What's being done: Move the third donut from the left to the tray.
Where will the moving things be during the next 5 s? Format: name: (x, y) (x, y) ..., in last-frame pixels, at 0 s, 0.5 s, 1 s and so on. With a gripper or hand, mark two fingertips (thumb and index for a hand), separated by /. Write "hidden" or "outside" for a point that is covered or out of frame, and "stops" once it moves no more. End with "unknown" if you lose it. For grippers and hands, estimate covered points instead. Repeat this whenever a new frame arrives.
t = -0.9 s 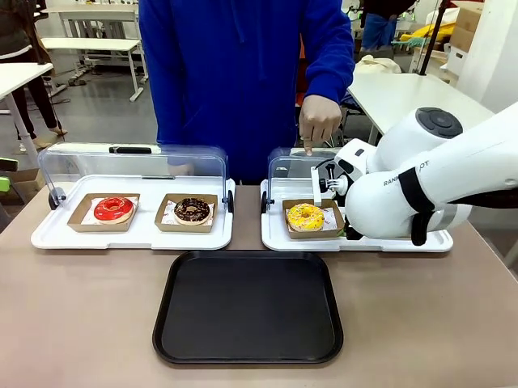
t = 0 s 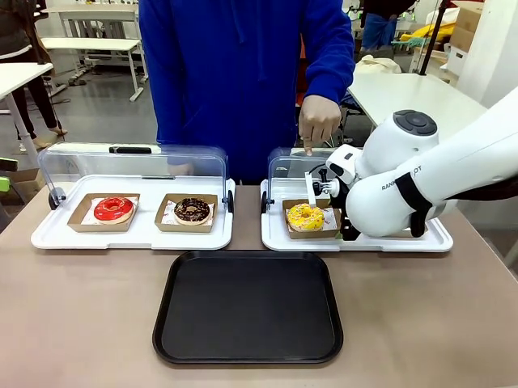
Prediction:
yellow donut in cardboard box: (312, 218) (312, 218) (309, 216) (310, 211) (309, 211) (311, 207) (313, 206) (296, 211) (282, 224) (268, 242) (255, 261)
human hand on the right: (302, 136)/(308, 154) (302, 136)/(308, 154) (302, 136)/(308, 154) (302, 136)/(308, 154) (302, 136)/(309, 154) (298, 137)/(305, 154) (279, 144)/(286, 152) (288, 164)/(294, 172) (291, 171)/(298, 179) stops
robot's right gripper: (332, 206)/(337, 236) (331, 220)/(333, 234) (331, 225)/(332, 230) (331, 229)/(331, 230) (330, 230)/(330, 230) (332, 225)/(332, 225) (336, 230)/(336, 231) (323, 233)/(324, 234) (294, 254)/(294, 255) (271, 278)/(271, 279) (260, 304)/(260, 305)

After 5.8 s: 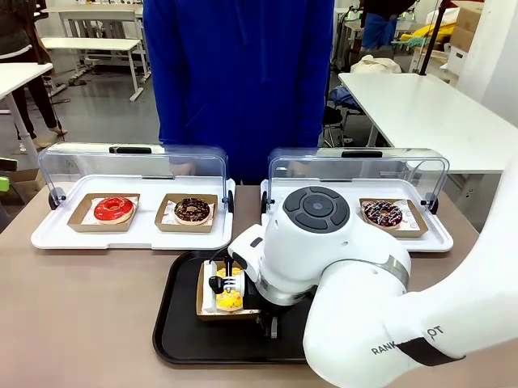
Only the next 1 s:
robot's right gripper: (260, 315)/(260, 325) (262, 304)/(262, 328) (263, 284)/(263, 326)

